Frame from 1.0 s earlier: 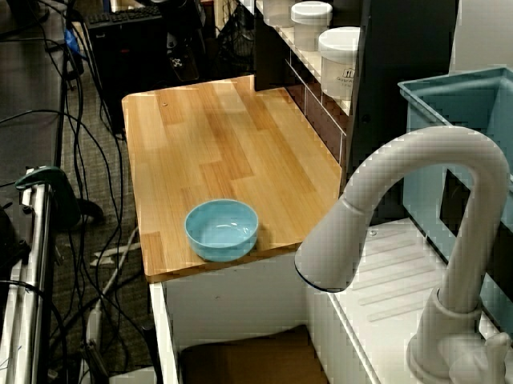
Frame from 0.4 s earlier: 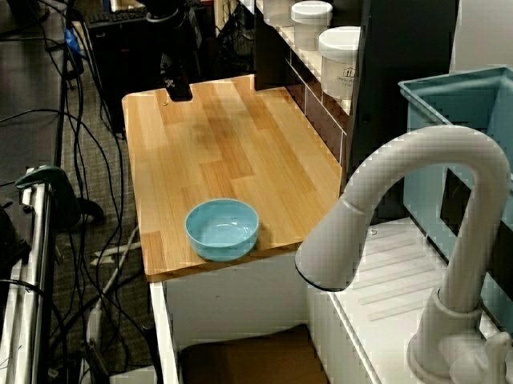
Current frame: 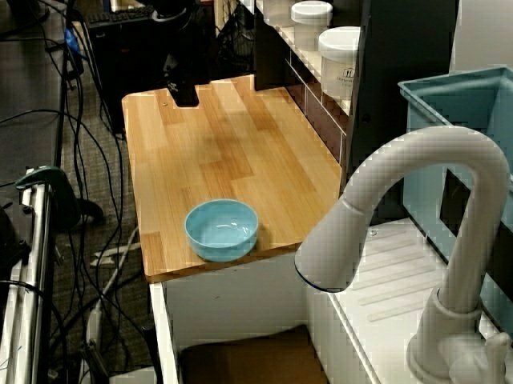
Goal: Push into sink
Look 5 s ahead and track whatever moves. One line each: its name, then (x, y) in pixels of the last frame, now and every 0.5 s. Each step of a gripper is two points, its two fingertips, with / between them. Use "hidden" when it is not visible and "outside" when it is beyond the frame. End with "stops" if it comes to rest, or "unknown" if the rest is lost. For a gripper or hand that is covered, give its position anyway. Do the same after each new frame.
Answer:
light blue bowl: (222, 230) (222, 230) (222, 230) (222, 230) (222, 230) (222, 230) (222, 230) (234, 236) (248, 275) (273, 358) (282, 377)
black robot gripper: (188, 106)/(202, 82) (192, 129)/(203, 102) (179, 146)/(196, 117) (171, 165)/(198, 138) (170, 186)/(204, 162) (176, 203)/(212, 180) (186, 213)/(224, 190) (197, 225)/(236, 202) (196, 244)/(237, 219) (196, 257)/(237, 232) (198, 241)/(236, 212)

